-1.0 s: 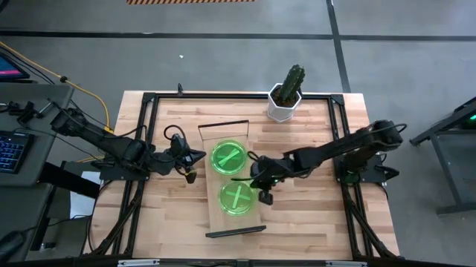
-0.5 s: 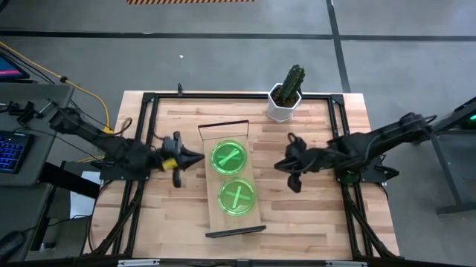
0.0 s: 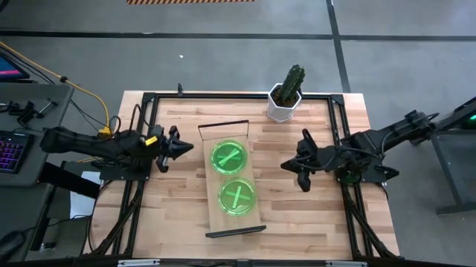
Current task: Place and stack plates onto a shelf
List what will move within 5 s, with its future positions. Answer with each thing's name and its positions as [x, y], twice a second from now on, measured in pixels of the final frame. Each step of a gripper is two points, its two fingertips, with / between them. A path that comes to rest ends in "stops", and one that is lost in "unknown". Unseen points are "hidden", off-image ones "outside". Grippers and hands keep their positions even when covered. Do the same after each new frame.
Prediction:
robot's left gripper: [194, 146]/[194, 146] [191, 155]/[191, 155] [190, 154]/[190, 154] [190, 153]/[190, 153] [190, 153]/[190, 153] [191, 155]/[191, 155] [191, 156]/[191, 156] [192, 159]/[192, 159] [192, 158]/[192, 158] [188, 143]/[188, 143] [187, 160]/[187, 160]
robot's right gripper: [282, 167]/[282, 167] [289, 169]/[289, 169] [302, 164]/[302, 164] [299, 171]/[299, 171] [306, 157]/[306, 157] [301, 155]/[301, 155] [299, 149]/[299, 149] stops

